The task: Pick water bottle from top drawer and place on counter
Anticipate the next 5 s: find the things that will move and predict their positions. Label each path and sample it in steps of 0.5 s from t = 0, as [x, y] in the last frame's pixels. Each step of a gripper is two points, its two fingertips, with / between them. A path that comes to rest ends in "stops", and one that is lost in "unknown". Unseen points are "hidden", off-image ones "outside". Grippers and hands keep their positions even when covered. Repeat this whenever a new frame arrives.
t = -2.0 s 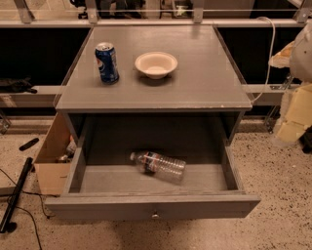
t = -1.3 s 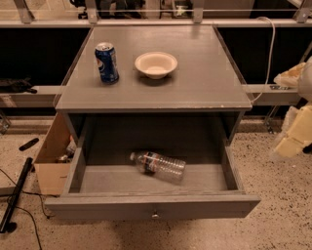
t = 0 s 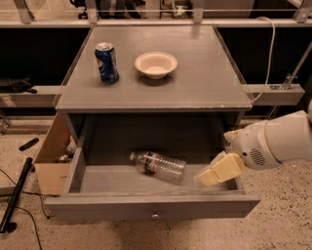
robot gripper with yellow fingers: [196, 182]/[224, 135] [193, 181]/[221, 135] [184, 179]/[214, 134] [164, 170]/[197, 130] [154, 170]/[188, 131] [152, 176]/[184, 136] [155, 184]/[184, 145] [157, 181]/[180, 152] [159, 177]/[176, 156] [161, 174]/[173, 159] [161, 175]/[173, 159]

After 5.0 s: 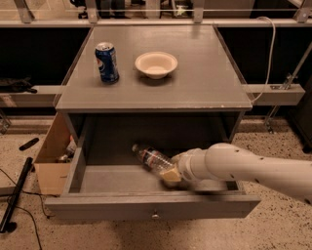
clear plastic water bottle: [157, 161] [170, 152] [187, 144] [203, 141] [222, 136] [217, 114] [201, 89] [191, 82] [191, 82] [192, 82] [197, 79]
robot gripper with yellow fingers: [161, 175]/[173, 159] [175, 167]/[187, 151] [193, 160]/[204, 145] [211, 159]/[223, 141] [233, 158]/[244, 136] [227, 134]/[238, 113] [211, 104]/[221, 87] [199, 93]/[209, 78] [199, 93]/[209, 78] [200, 93]/[210, 78] [199, 99]/[216, 72]

